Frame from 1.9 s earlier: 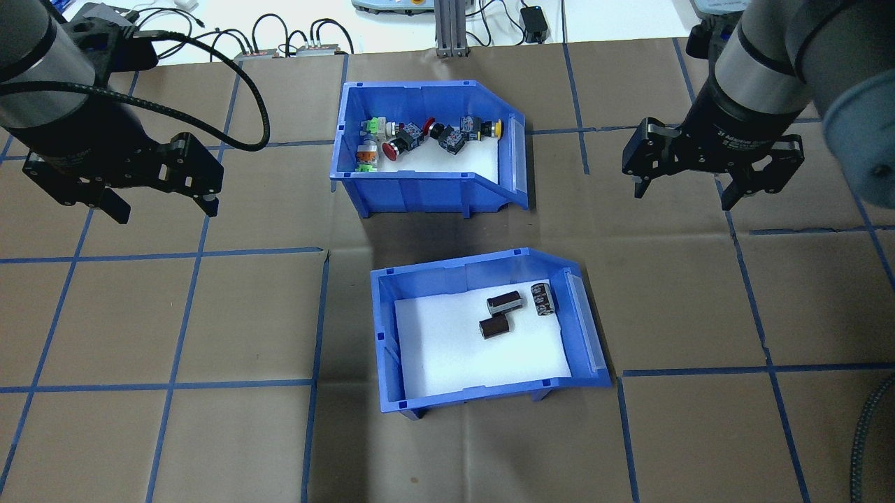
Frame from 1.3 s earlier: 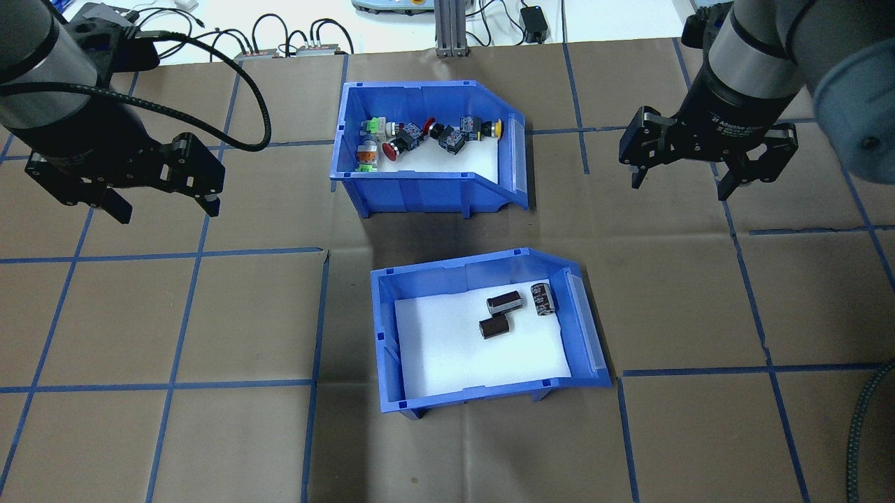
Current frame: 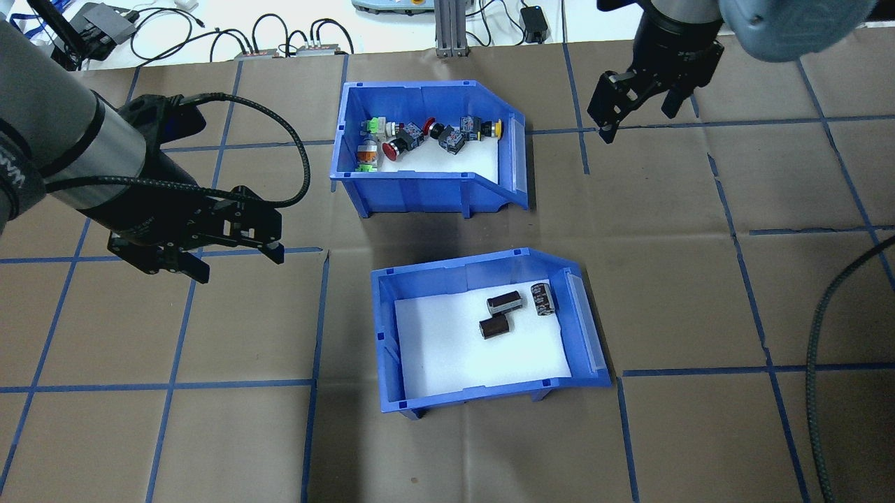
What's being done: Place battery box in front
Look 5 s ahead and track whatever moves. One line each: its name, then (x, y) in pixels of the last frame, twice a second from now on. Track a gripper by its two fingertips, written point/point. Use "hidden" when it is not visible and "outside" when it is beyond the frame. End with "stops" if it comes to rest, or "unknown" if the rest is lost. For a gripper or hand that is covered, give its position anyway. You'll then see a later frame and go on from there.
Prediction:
blue bin with black batteries: (487, 331) (487, 331) (487, 331) (487, 331) (487, 331) (487, 331) (487, 331) (487, 331) (487, 325) (480, 309) (433, 273)
blue bin with colourful push buttons: (429, 147) (429, 147) (429, 147) (429, 147) (429, 147) (429, 147) (430, 142) (474, 109) (576, 80) (699, 103) (762, 147)
robot's left gripper: (207, 274)/(275, 256) (266, 355)/(317, 301) (336, 416)/(355, 348) (394, 432)/(395, 364) (423, 429)/(417, 364) (444, 433)/(438, 369) (460, 427)/(454, 365) (473, 413)/(469, 368) (496, 379)/(496, 379) (499, 374)/(499, 374) (436, 329)/(436, 329)
robot's right gripper: (605, 137)/(664, 114) (516, 122)/(552, 82) (427, 151)/(445, 104) (392, 188)/(403, 141) (391, 213)/(400, 169) (396, 199)/(398, 188) (404, 186)/(405, 186) (434, 135)/(434, 135) (556, 98)/(556, 98) (714, 119)/(714, 119) (779, 189)/(779, 189)

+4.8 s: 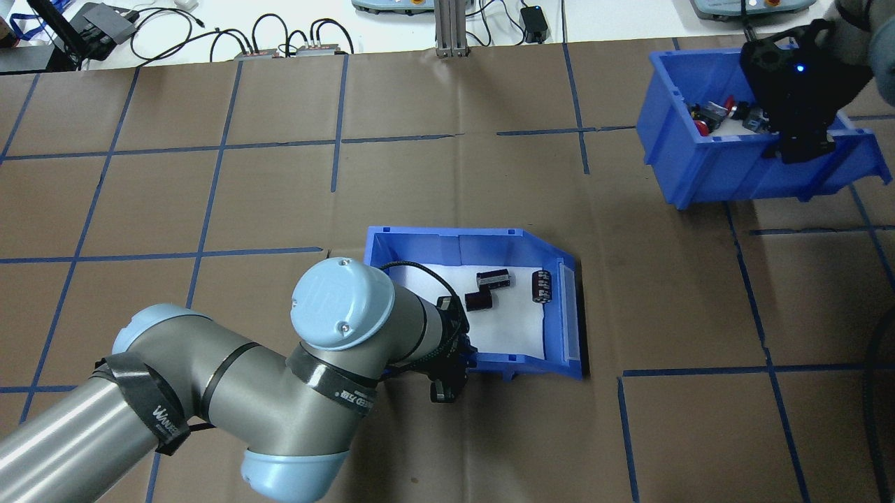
blue bin with black batteries: (473, 300) (388, 242) (334, 163) (372, 134) (422, 124) (432, 128) (425, 133) stops
blue bin with colourful push buttons: (758, 126) (766, 172) (764, 203) (758, 234) (740, 272) (693, 285) (631, 290) (560, 295) (521, 300) (508, 302) (506, 305)
robot's left gripper: (474, 360)/(474, 360) (381, 284)/(381, 284) (317, 198)/(317, 198) (367, 155)/(367, 155) (424, 139)/(424, 135) (420, 165)/(418, 112) (403, 168)/(403, 113) (326, 195)/(353, 139) (226, 190)/(290, 156) (160, 197)/(238, 198) (140, 204)/(222, 211)
robot's right gripper: (765, 154)/(765, 154) (775, 215)/(775, 215) (770, 247)/(770, 247) (774, 279)/(774, 279) (751, 327)/(751, 327) (692, 341)/(692, 341) (620, 346)/(620, 346) (529, 356)/(529, 355) (500, 361)/(500, 361) (485, 393)/(484, 330) (490, 388)/(490, 324)

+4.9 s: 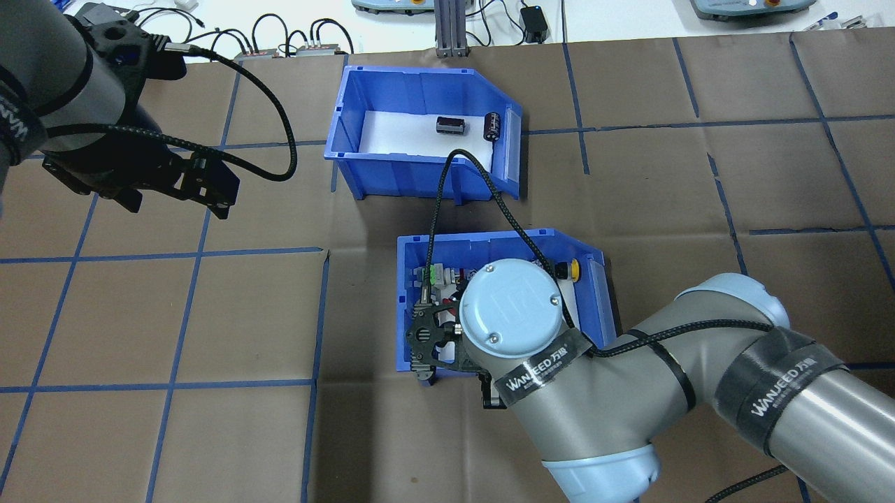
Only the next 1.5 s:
robot's left gripper: (140, 204)/(222, 210) (148, 211)/(228, 217) (151, 215)/(231, 221) (155, 215)/(234, 220)
robot's right gripper: (488, 392)/(488, 327) (539, 339)/(550, 272) (605, 256)/(656, 210) (618, 155)/(693, 149)

